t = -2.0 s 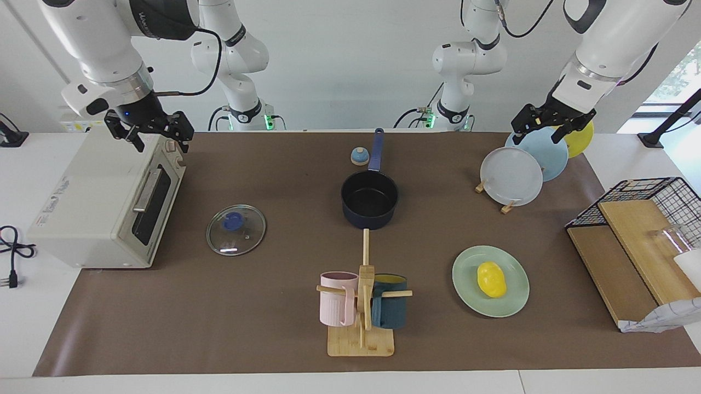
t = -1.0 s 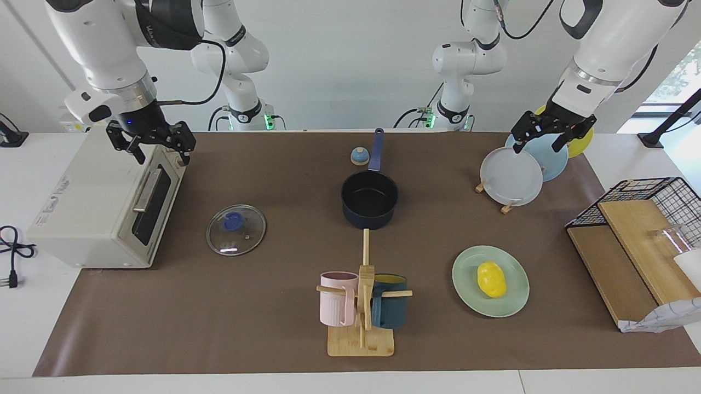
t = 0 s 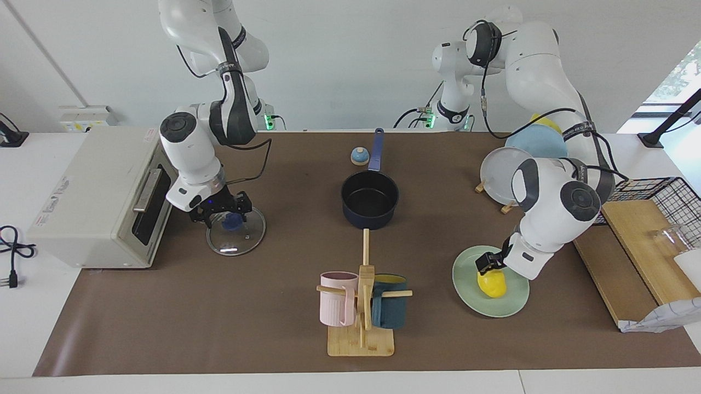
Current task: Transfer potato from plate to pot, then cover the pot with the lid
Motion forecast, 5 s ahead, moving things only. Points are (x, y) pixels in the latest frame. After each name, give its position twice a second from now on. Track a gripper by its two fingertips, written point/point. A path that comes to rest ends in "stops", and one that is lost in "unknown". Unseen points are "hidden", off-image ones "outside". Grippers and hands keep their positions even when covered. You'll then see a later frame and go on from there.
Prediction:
yellow potato: (492, 279) (492, 279) (491, 280) (495, 269) (468, 241) (391, 194) (369, 193) stops
glass lid with blue knob: (237, 230) (237, 230) (237, 230) (239, 229) (246, 225) (261, 214) (267, 212) (270, 210) (271, 210) (280, 208) (320, 194)
robot's left gripper: (484, 272)/(515, 268) (483, 283)/(513, 276) (481, 285)/(508, 276) (485, 283)/(504, 277) (460, 224)/(480, 218) (373, 195)/(391, 190) (360, 196)/(377, 192) (356, 200)/(373, 197) (354, 199)/(380, 195) (410, 170)/(443, 167) (502, 144)/(537, 144)
robot's right gripper: (211, 226)/(243, 220) (216, 229)/(246, 222) (217, 229)/(246, 221) (226, 229)/(247, 223) (229, 222)/(252, 216) (250, 208)/(274, 203) (253, 208)/(277, 203) (257, 207)/(281, 203) (259, 207)/(282, 202) (261, 206)/(284, 202) (328, 181)/(351, 179)

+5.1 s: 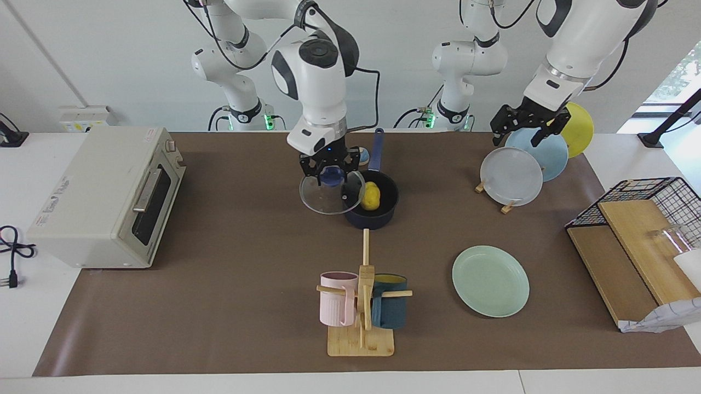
glass lid with blue knob: (332, 189) (373, 185) (369, 190) stops
robot's left gripper: (505, 145)/(540, 145) (503, 143)/(539, 143) (512, 126)/(549, 126) (515, 143)/(551, 142) (511, 149)/(547, 148) (511, 146)/(546, 145) (516, 143)/(553, 142) stops
robot's right gripper: (344, 175)/(367, 173) (364, 179)/(386, 178) (361, 187)/(381, 186) (362, 186)/(383, 186) (362, 188)/(382, 188) (360, 188)/(384, 188) (355, 188)/(386, 189) (287, 190)/(323, 190) (214, 159)/(254, 161) (179, 155)/(219, 157) (167, 152)/(207, 155)

